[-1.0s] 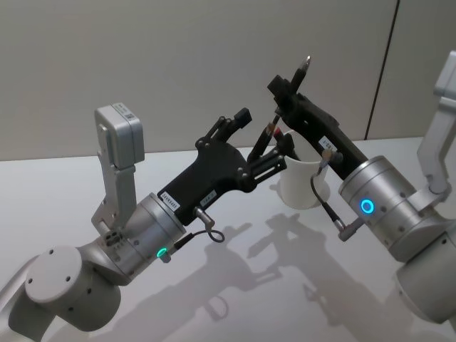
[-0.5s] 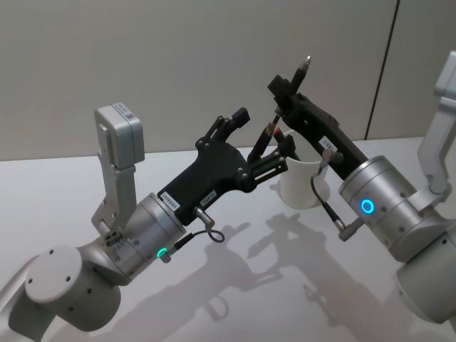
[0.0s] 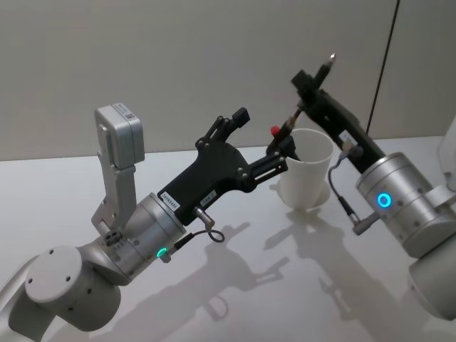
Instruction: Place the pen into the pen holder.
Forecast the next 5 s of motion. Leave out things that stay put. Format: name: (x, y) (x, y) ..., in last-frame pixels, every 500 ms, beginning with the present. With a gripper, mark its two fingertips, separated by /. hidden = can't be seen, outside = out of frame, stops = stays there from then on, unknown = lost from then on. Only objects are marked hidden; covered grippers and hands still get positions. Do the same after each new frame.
black pen: (300, 107) (328, 100) (334, 92) (323, 88) (317, 88) (312, 106) (305, 135) (302, 146) stops
robot's left gripper: (249, 115)/(292, 143) (249, 115)/(292, 143) (249, 115)/(292, 143) (249, 115)/(292, 143) (249, 115)/(292, 143) (249, 115)/(292, 143) (249, 115)/(292, 143) (249, 115)/(292, 143) (249, 115)/(292, 143) (245, 117)/(288, 144) (222, 122)/(267, 146)
robot's right gripper: (299, 75)/(303, 78) (331, 67)/(336, 70) (335, 61)/(341, 63) (320, 58)/(327, 59) (310, 61)/(317, 60) (304, 80)/(311, 78) (292, 90)/(312, 85) (280, 96)/(322, 84) (292, 92)/(340, 81) (307, 96)/(356, 86) (331, 126)/(379, 114)

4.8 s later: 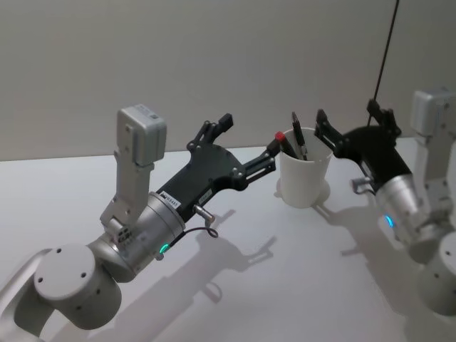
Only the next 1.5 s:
robot's left gripper: (232, 121)/(277, 146) (205, 122)/(250, 146) (189, 120)/(235, 144) (189, 120)/(235, 143)
robot's right gripper: (321, 113)/(370, 103) (343, 143)/(391, 130) (350, 158)/(399, 143) (350, 158)/(399, 143)

